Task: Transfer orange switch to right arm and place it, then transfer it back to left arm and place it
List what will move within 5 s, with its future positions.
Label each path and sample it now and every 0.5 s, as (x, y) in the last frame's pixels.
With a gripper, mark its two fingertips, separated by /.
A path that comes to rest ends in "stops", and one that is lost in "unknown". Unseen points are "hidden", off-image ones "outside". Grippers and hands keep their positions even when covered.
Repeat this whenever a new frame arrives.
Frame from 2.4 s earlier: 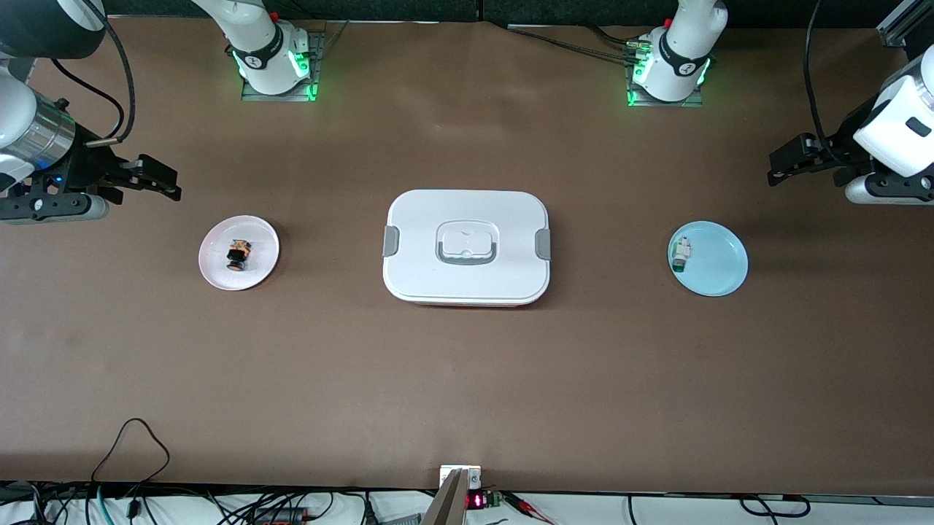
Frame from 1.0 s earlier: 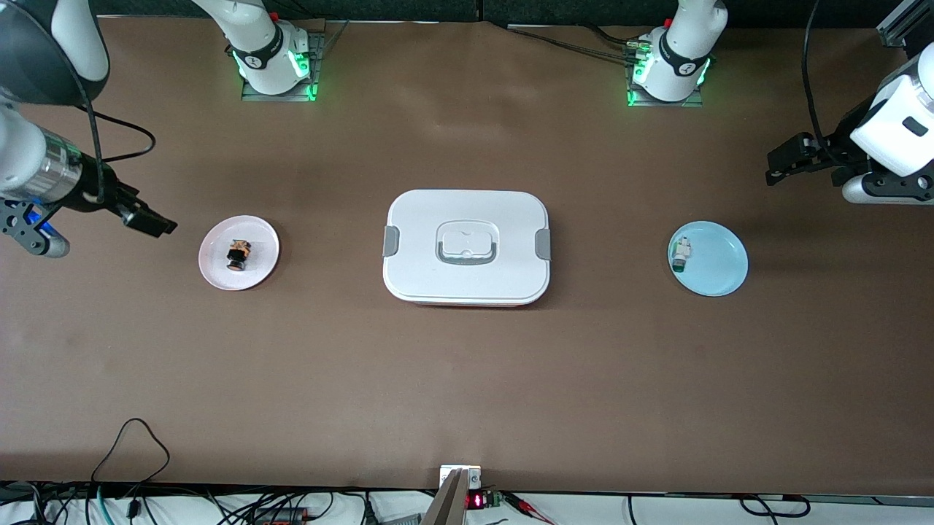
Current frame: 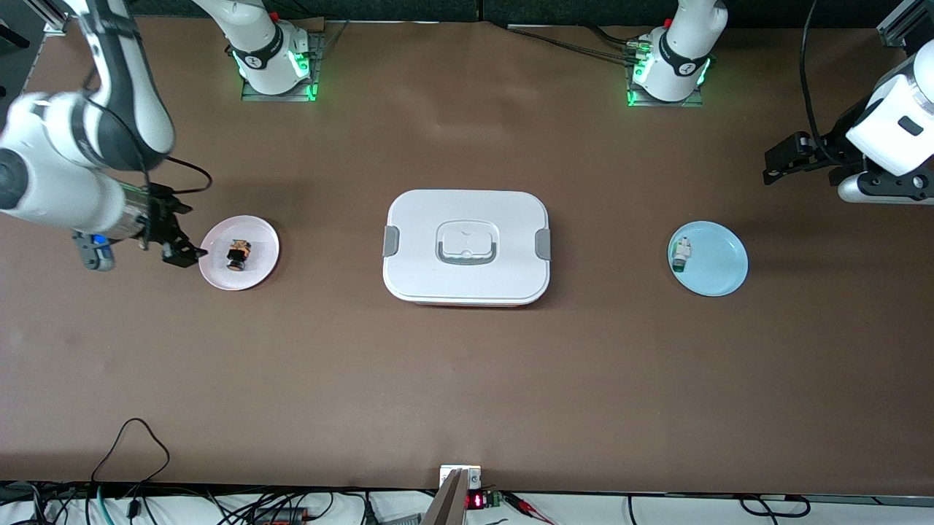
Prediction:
orange switch: (238, 254) (238, 254) (238, 254) (238, 254) (238, 254) (238, 254) (238, 254) (242, 254) (256, 254) (271, 255) (323, 242)
robot's right gripper: (188, 213)/(202, 252) (222, 223)/(227, 261) (229, 235)/(229, 273) (232, 240)/(230, 277) (237, 235)/(234, 271) (230, 236)/(227, 272) (234, 239)/(232, 275) (237, 244)/(235, 272) (241, 247)/(239, 274) (262, 247)/(262, 275) (321, 232)/(320, 263)

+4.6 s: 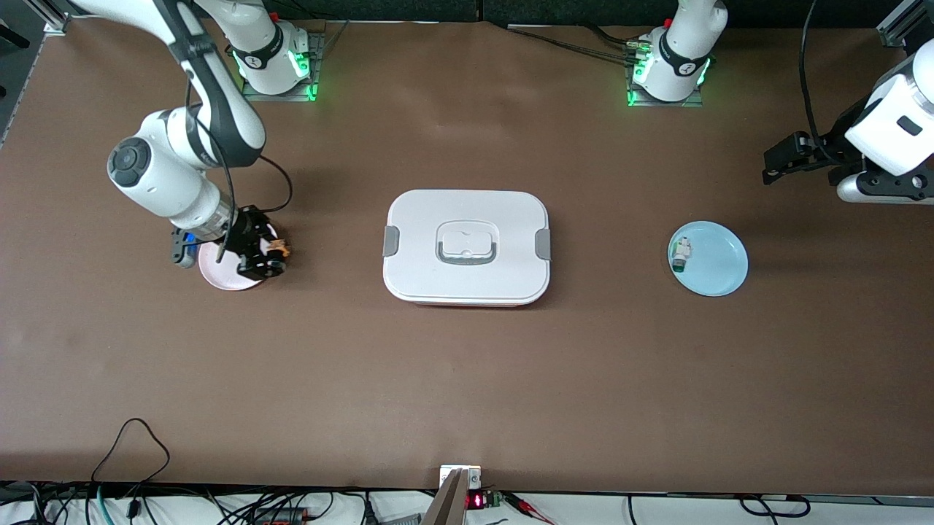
orange switch: (276, 255) (345, 234) (422, 193) (474, 160) (516, 154) (543, 159) (546, 162) stops
robot's left gripper: (765, 179)/(826, 181) (764, 179)/(825, 181) (697, 154)/(741, 165) (654, 159)/(676, 173) (649, 166)/(640, 185) (640, 176)/(617, 199) (581, 167)/(560, 191) (561, 161)/(542, 185) (556, 149)/(542, 170) (550, 155)/(541, 169) (550, 155)/(541, 169)
robot's right gripper: (276, 245)/(275, 273) (345, 225)/(345, 256) (424, 183)/(428, 215) (476, 148)/(477, 184) (521, 137)/(525, 174) (548, 149)/(551, 187) stops

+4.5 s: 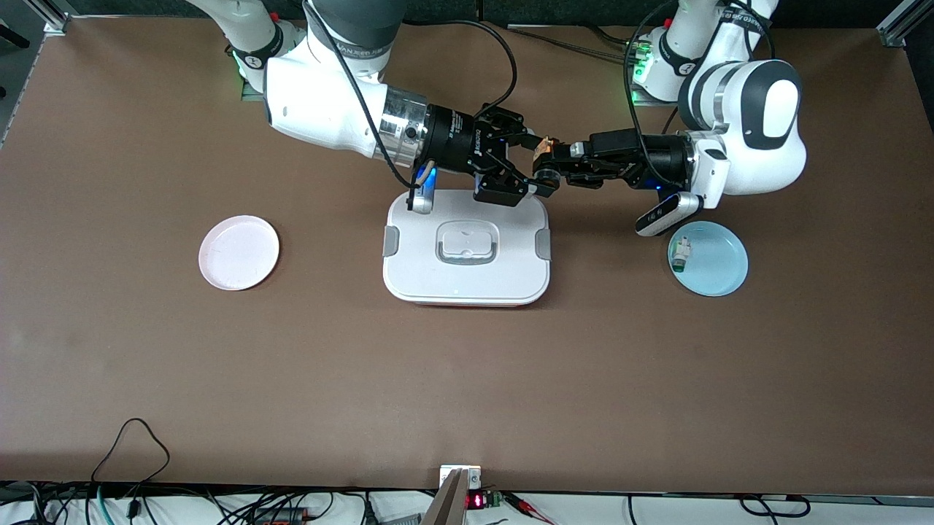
orange switch: (547, 163) (549, 166) (550, 169) (552, 172) (597, 196) (660, 216) (705, 234) (724, 255) (723, 267) stops
robot's left gripper: (550, 155)/(541, 169) (550, 155)/(541, 169) (550, 155)/(541, 169) (552, 163)/(549, 176) (591, 188)/(600, 202) (664, 207)/(674, 225) (715, 224)/(721, 244) (727, 247)/(730, 266) (731, 260)/(733, 279) (723, 261)/(725, 279) (724, 254)/(728, 286)
robot's right gripper: (550, 150)/(552, 189) (550, 150)/(552, 189) (546, 137)/(549, 188) (466, 143)/(465, 197) (293, 166)/(294, 211) (191, 190)/(232, 206) (97, 189)/(154, 190) (97, 199)/(154, 200) (84, 203)/(144, 204) stops

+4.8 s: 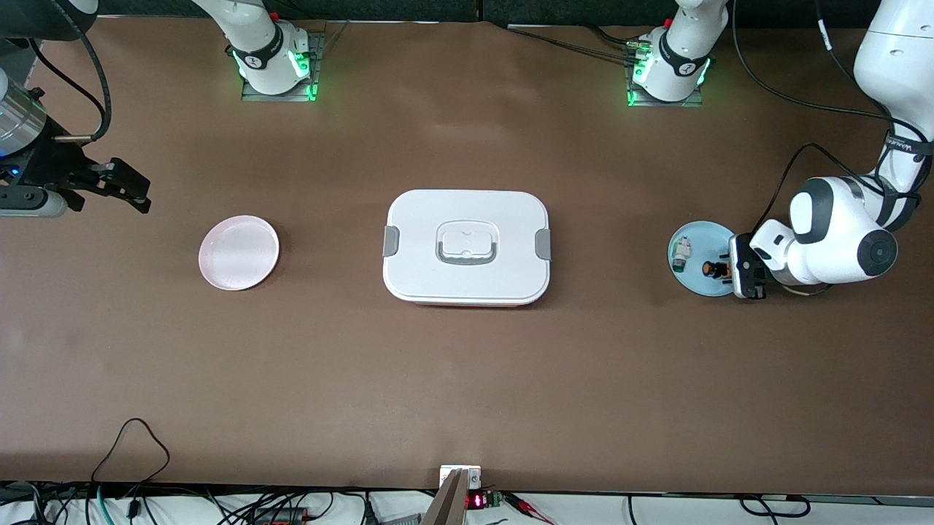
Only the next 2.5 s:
robot's left gripper: (723, 259)/(725, 281) (732, 245)/(742, 283) (754, 230)/(783, 264) (779, 208)/(826, 224) (782, 186)/(838, 188) (781, 163)/(842, 165)
robot's right gripper: (83, 206)/(144, 208) (84, 206)/(145, 208) (85, 207)/(146, 208) (105, 199)/(164, 199) stops

